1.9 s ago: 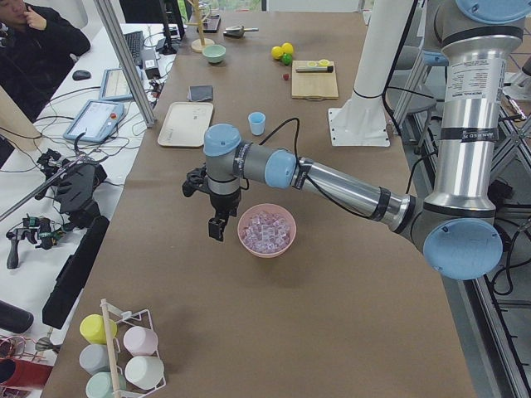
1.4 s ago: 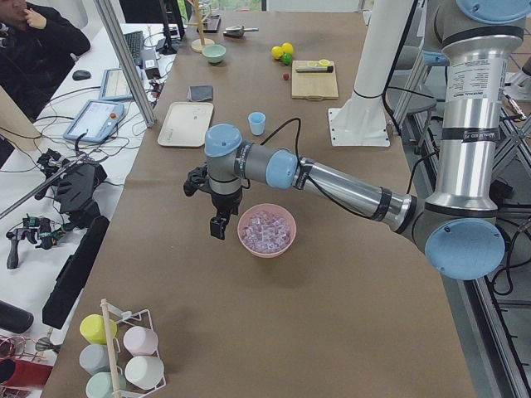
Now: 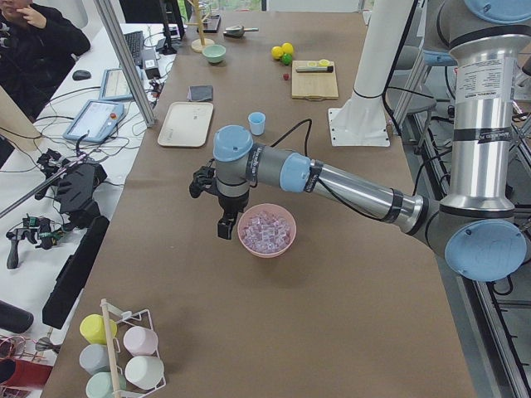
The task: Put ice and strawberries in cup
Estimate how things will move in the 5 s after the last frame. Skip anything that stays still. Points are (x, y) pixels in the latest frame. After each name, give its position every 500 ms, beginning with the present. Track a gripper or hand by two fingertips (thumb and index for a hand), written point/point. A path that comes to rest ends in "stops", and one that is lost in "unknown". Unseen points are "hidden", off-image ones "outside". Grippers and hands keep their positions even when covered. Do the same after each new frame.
seated person's hand: (27, 7)/(17, 10) (25, 10)/(19, 14) (31, 25)/(28, 29) (48, 59)/(46, 63) outside outside outside outside outside outside outside
robot's left gripper: (228, 238)/(239, 214) (229, 238)/(241, 214) (232, 238)/(243, 213) (230, 234)/(245, 212) (234, 231)/(252, 211) (244, 226)/(262, 212) (250, 229)/(268, 219) (254, 231)/(270, 223) (255, 234)/(270, 227) (255, 236)/(269, 229) (256, 236)/(268, 231)

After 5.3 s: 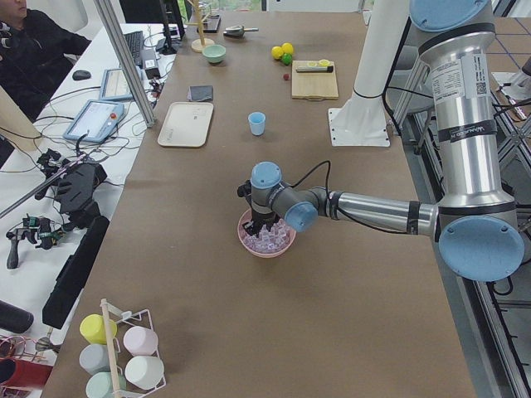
clear ice cube: (262, 234) (261, 232) (260, 230) (253, 220) (245, 199) (249, 161) (252, 125) (255, 117) (257, 112) hidden hidden
robot's left gripper: (256, 237)/(267, 231) (259, 236)/(265, 233) (258, 234)/(264, 231) (251, 229)/(257, 225) (236, 198)/(241, 194) (239, 157)/(242, 153) (254, 123)/(255, 119) (259, 111)/(260, 107) (257, 115)/(258, 111) (254, 118)/(258, 105) (241, 136)/(251, 124)

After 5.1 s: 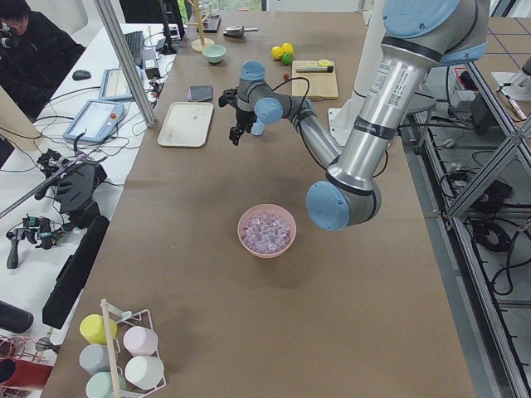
robot's left gripper: (237, 144)/(248, 133) (231, 180)/(248, 171) (244, 218)/(263, 211) (244, 236)/(264, 230) (243, 243)/(263, 238) (247, 244)/(267, 239) (251, 243)/(270, 237) (255, 245)/(274, 239) (260, 246)/(277, 239) stops

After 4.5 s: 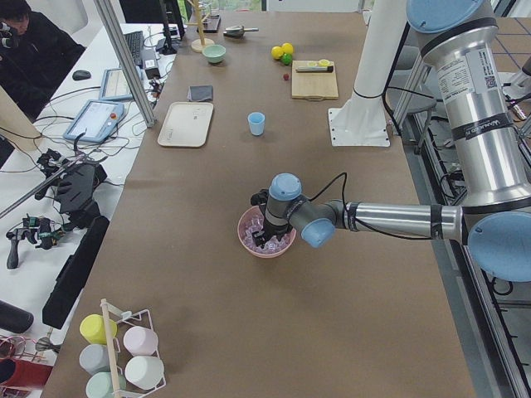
clear ice cube: (271, 245) (271, 245) (271, 245) (271, 243) (270, 236) (266, 215) (257, 172) (256, 136) (260, 117) (260, 112) hidden
robot's left gripper: (261, 247)/(277, 241) (262, 249)/(277, 243) (264, 248)/(275, 243) (267, 246)/(272, 244) (266, 239)/(272, 236) (259, 221)/(265, 218) (245, 178)/(250, 175) (255, 132)/(258, 128) (258, 116)/(261, 113) stops

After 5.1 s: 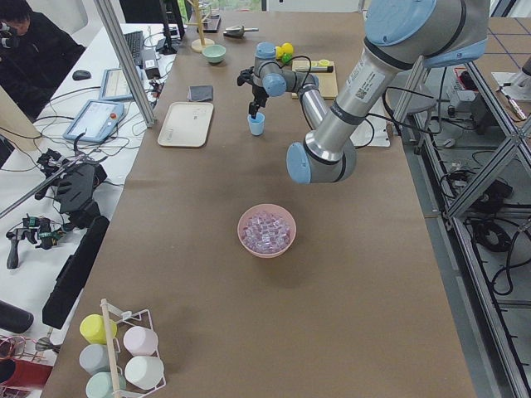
robot's left gripper: (254, 120)/(262, 110) (240, 128)/(250, 117) (233, 148)/(245, 135) (247, 188)/(259, 172) (260, 236)/(272, 218) (262, 244)/(274, 228) (266, 244)/(278, 230) (270, 245)/(281, 232) (271, 246)/(282, 234) stops

